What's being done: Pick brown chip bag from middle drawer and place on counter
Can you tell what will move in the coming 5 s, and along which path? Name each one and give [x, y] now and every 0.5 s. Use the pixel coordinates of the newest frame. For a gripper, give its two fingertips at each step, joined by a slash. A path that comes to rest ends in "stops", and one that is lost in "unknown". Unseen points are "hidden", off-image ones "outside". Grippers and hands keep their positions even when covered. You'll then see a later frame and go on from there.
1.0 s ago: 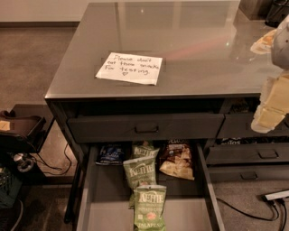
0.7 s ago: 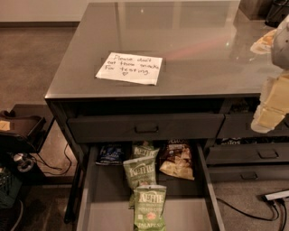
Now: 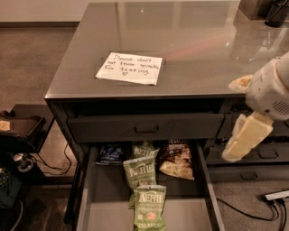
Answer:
robot gripper: [230, 86]/[226, 158] [201, 113]/[193, 179] [191, 119]/[180, 182] [190, 121]/[180, 184] [187, 128]/[178, 190] [182, 137]/[174, 193] [179, 142]/[170, 189] [182, 147]/[171, 191] [183, 149]/[172, 193] [185, 150]/[175, 193] [186, 150]/[177, 190]

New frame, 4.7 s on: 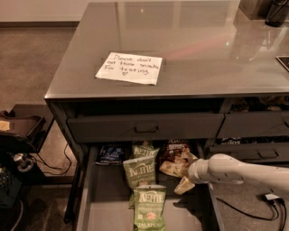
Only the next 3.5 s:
brown chip bag: [177, 158] [177, 158] [177, 158] [176, 158] [175, 157] [176, 155] [178, 158] [181, 163]
robot gripper: [185, 151]/[177, 193] [186, 150]/[177, 189] [185, 146]/[176, 183] [183, 146]/[174, 179] [182, 148]/[172, 176] [180, 151]/[174, 166] [182, 156]/[179, 166] [186, 161]/[185, 171]

